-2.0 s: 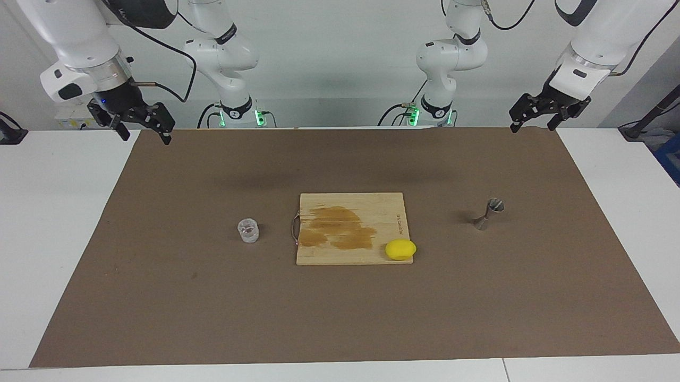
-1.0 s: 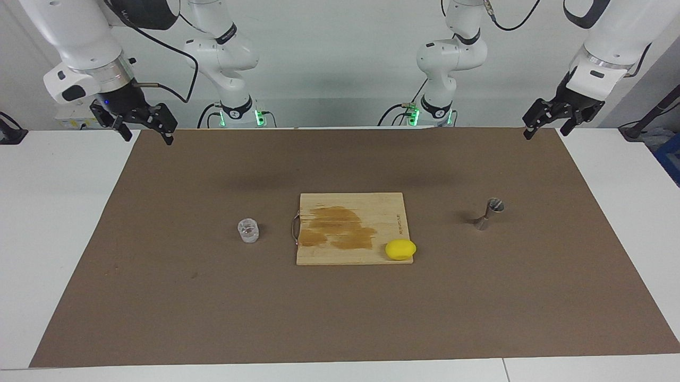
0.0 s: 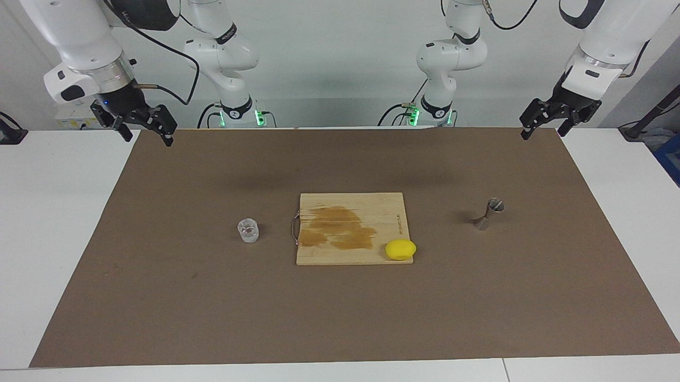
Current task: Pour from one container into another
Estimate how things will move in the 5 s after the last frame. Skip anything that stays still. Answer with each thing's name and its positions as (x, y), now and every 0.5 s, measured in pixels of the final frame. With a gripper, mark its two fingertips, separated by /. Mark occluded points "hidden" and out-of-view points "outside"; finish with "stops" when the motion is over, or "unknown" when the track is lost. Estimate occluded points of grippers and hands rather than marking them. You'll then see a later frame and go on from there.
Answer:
robot's left gripper: (527, 136)/(561, 133) (549, 135)/(575, 132) (579, 145)/(597, 141) (578, 167)/(587, 164) (561, 174)/(574, 183) (552, 178)/(562, 196) (537, 180)/(548, 205) (535, 178)/(545, 206) (535, 183)/(547, 212) (527, 187)/(541, 214) (512, 190)/(527, 214)
robot's right gripper: (131, 138)/(168, 143) (135, 139)/(173, 143) (135, 139)/(171, 145) (160, 149)/(184, 157) (190, 172)/(195, 185) (176, 194)/(171, 211) (196, 184)/(191, 202) (215, 183)/(206, 210) (228, 198)/(222, 225) (237, 206)/(233, 233) (238, 213)/(234, 240)

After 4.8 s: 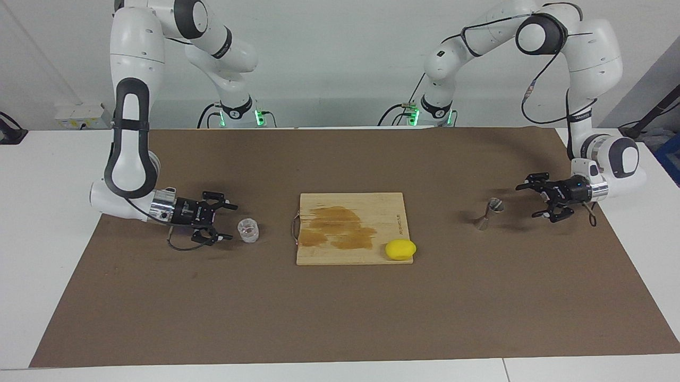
robot's left gripper: (518, 189)/(533, 214) (506, 193)/(521, 218) (498, 196)/(512, 221) (494, 198)/(510, 223) (487, 199)/(501, 224) (484, 197)/(497, 222) stops
robot's right gripper: (238, 210)/(233, 237) (243, 216)/(238, 243) (249, 216)/(245, 243) (251, 216)/(248, 243) (253, 216)/(250, 242) (256, 221)/(253, 238) (256, 224)/(254, 238) (256, 221)/(253, 236) (263, 217)/(260, 233) (254, 224)/(249, 240) (256, 223)/(251, 239)

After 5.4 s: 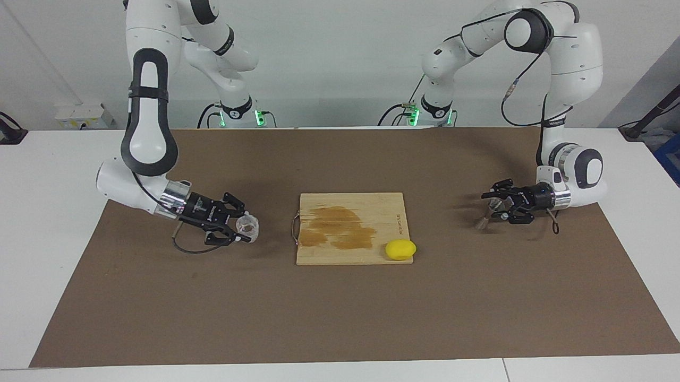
small clear glass: (248, 227) (250, 227) (250, 226) (248, 226) (244, 219) (241, 214) stops
metal jigger: (490, 213) (493, 214) (491, 214) (485, 211) (470, 204) (444, 202) (403, 202) (371, 202) (357, 203) (348, 206) (347, 210)
robot's left gripper: (484, 197)/(494, 215) (485, 202)/(489, 210) (483, 203)/(486, 210) (477, 201)/(480, 207) (462, 194)/(465, 201) (434, 192)/(436, 199) (390, 195)/(393, 203) (355, 197)/(359, 204) (343, 200)/(346, 207) (332, 203)/(335, 209) (331, 208)/(334, 214)
robot's right gripper: (257, 223)/(251, 239) (258, 223)/(253, 239) (258, 222)/(253, 238) (257, 221)/(252, 237) (254, 214)/(248, 230) (248, 209)/(243, 226) stops

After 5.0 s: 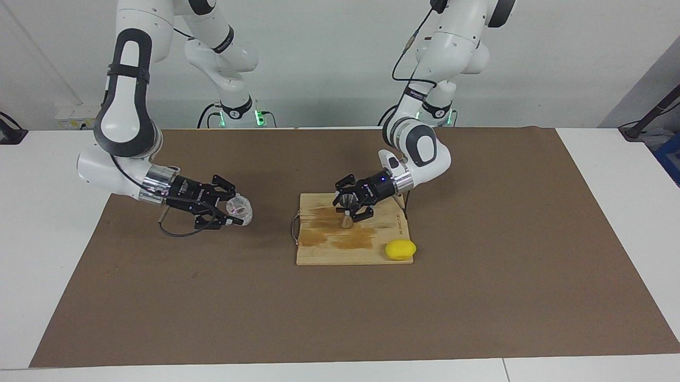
small clear glass: (240, 211) (241, 210) (243, 209) (245, 207) (266, 200) (279, 199) (277, 200) (276, 201) (287, 201) (309, 201) (325, 201)
robot's left gripper: (331, 207)/(334, 214) (328, 211)/(331, 218) (328, 206)/(338, 226) (333, 205)/(347, 231) (346, 205)/(361, 231) (345, 203)/(360, 229) (345, 202)/(360, 227) (346, 195)/(360, 219) (363, 189)/(377, 213) (400, 182)/(415, 205) (451, 162)/(465, 184)
robot's right gripper: (249, 205)/(244, 222) (252, 204)/(247, 221) (253, 203)/(248, 220) (254, 202)/(249, 218) (276, 195)/(273, 211) (288, 194)/(285, 210) (286, 195)/(283, 211) (284, 195)/(282, 211) (290, 196)/(288, 212) (314, 197)/(312, 212) (331, 197)/(330, 212)

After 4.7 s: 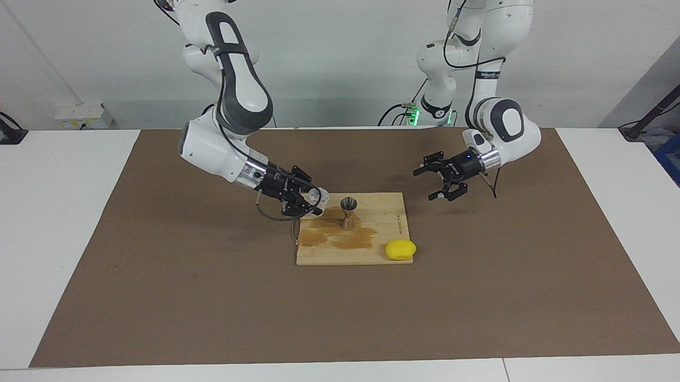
small clear glass: (318, 201) (328, 201) (329, 199) (330, 199) (332, 196) (333, 193) stops
robot's left gripper: (415, 176)/(430, 198) (467, 156)/(482, 179) (513, 144)/(528, 167) (531, 133)/(550, 158) (542, 128)/(573, 146) (541, 131)/(577, 137) (534, 132)/(569, 129) (546, 136)/(581, 132) (550, 138)/(584, 134) (545, 135)/(578, 130) (544, 134)/(578, 130)
robot's right gripper: (322, 197)/(321, 212) (333, 197)/(332, 212) (334, 198)/(333, 212) (333, 198)/(332, 212) (333, 195)/(333, 209) stops

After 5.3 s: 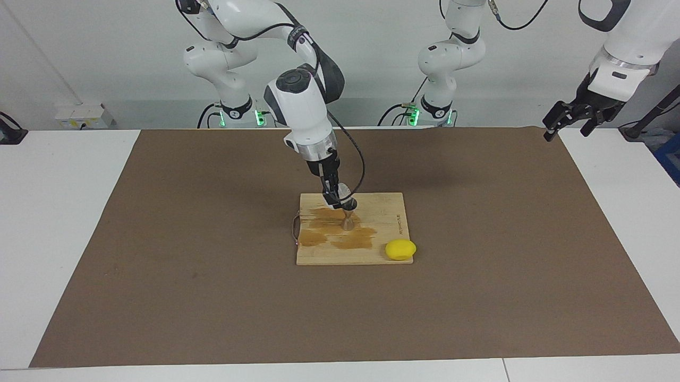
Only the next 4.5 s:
robot's left gripper: (550, 138)/(584, 133) (555, 145)/(588, 140) (552, 150)/(586, 145) (550, 160)/(583, 154) (544, 162)/(577, 156) (534, 151)/(565, 145) (533, 143)/(565, 136) (536, 139)/(569, 133) (527, 139)/(561, 134) (518, 140)/(553, 136)

